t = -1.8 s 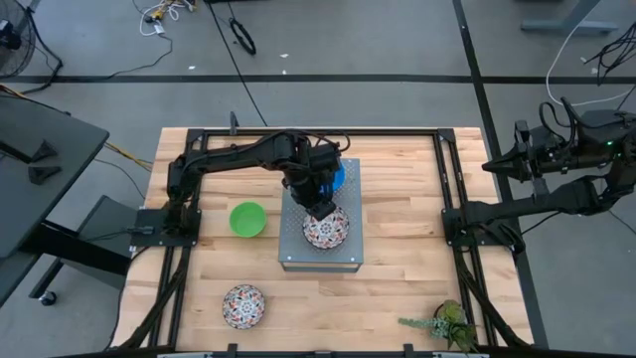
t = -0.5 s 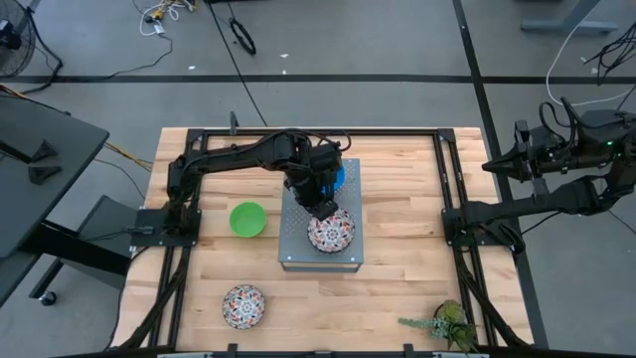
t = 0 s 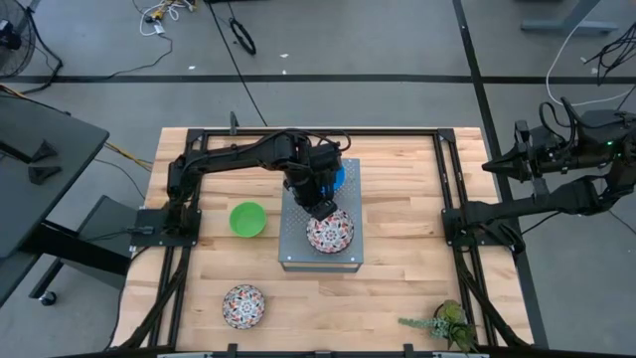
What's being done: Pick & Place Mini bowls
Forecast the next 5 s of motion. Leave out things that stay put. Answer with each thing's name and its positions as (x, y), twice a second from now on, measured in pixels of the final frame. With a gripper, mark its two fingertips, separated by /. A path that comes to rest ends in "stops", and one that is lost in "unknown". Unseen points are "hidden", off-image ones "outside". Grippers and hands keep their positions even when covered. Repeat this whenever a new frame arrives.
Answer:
robot's left gripper: (319, 217)/(319, 217) (322, 214)/(322, 214) (318, 212)/(318, 213) (319, 213)/(319, 214) (318, 213)/(319, 214) (318, 212)/(320, 215) (317, 213)/(321, 218) (314, 210)/(319, 215) (313, 198)/(315, 204) (326, 200)/(326, 201) (337, 205)/(337, 205)

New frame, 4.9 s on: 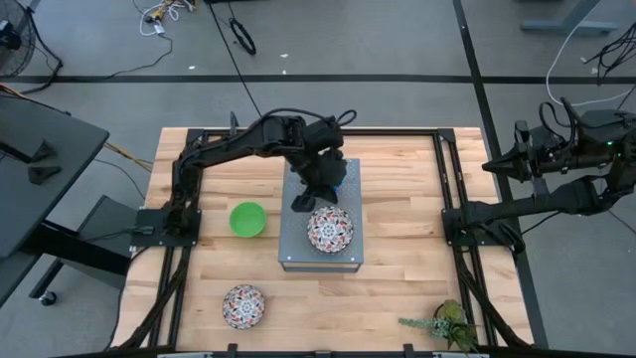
robot's left gripper: (336, 202)/(336, 203) (336, 211)/(336, 211) (346, 209)/(346, 209) (350, 204)/(350, 204) (344, 211)/(344, 211) (327, 212)/(327, 212) (322, 214)/(322, 214) (319, 215)/(319, 215) (325, 212)/(325, 212) (328, 209)/(328, 209) (331, 202)/(331, 202)

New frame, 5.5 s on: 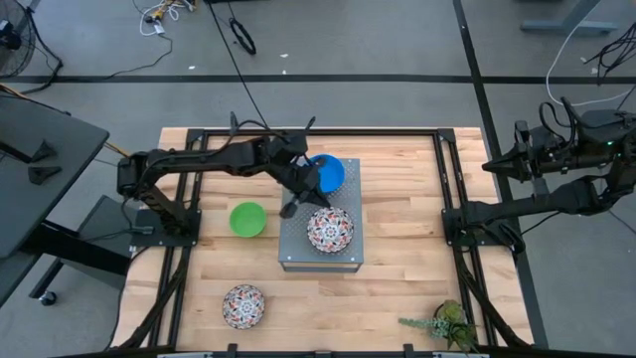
robot's left gripper: (330, 207)/(330, 207) (321, 204)/(321, 204) (295, 213)/(295, 213) (286, 211)/(286, 211) (321, 202)/(321, 202) (333, 207)/(333, 207) (335, 208)/(335, 208) (334, 208)/(334, 208) (332, 208)/(332, 208) (334, 205)/(334, 205) (312, 213)/(312, 213)

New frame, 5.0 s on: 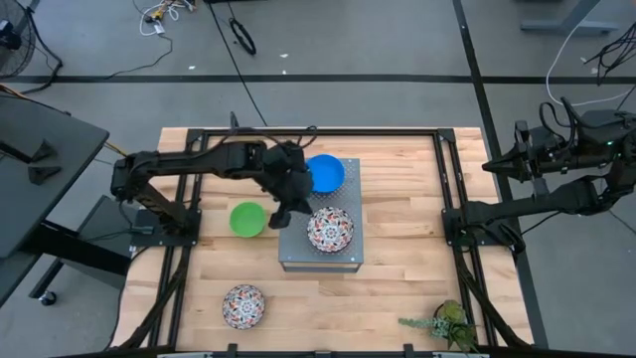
green plastic bowl: (247, 219) (247, 219) (247, 219) (247, 219) (247, 219) (247, 219) (247, 219) (246, 219) (240, 216) (240, 213) (246, 196)
robot's left gripper: (312, 213)/(312, 213) (284, 221)/(284, 221) (269, 224)/(269, 224) (258, 232)/(259, 233) (252, 232)/(253, 240) (250, 230)/(251, 240) (242, 232)/(243, 242) (243, 233)/(244, 241) (244, 236)/(244, 238) (242, 237)/(242, 237) (246, 223)/(246, 224)

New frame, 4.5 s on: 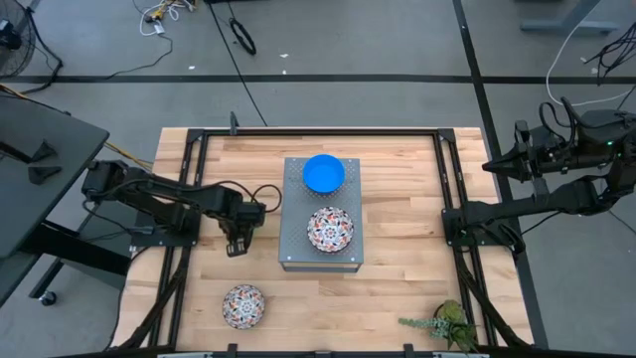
green plastic bowl: (240, 213) (246, 196) (261, 181) (288, 169) (315, 157) (321, 162) (324, 170) stops
robot's left gripper: (242, 237)/(242, 237) (246, 223)/(246, 224) (263, 197)/(263, 197) (287, 177)/(287, 178) (305, 175)/(305, 176) (312, 179)/(312, 179) (315, 178)/(312, 182) (317, 172)/(311, 183) (318, 167)/(314, 180) (323, 170)/(322, 176) (329, 168)/(329, 168)

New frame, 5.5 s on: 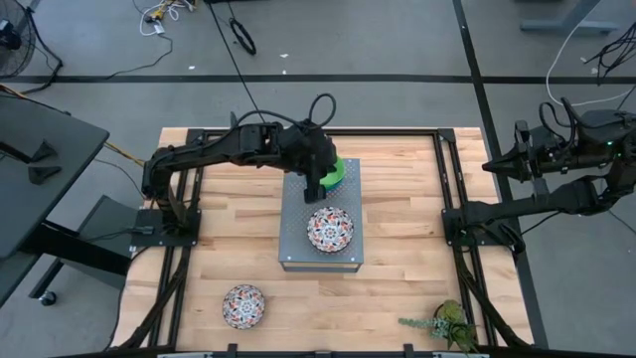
robot's left gripper: (335, 169)/(335, 169) (349, 169)/(349, 169) (328, 164)/(328, 164) (320, 174)/(320, 174) (317, 162)/(317, 162) (294, 187)/(294, 187) (270, 231)/(269, 231) (250, 252)/(249, 260) (233, 277)/(231, 289) (229, 284)/(229, 297) (231, 284)/(235, 296)

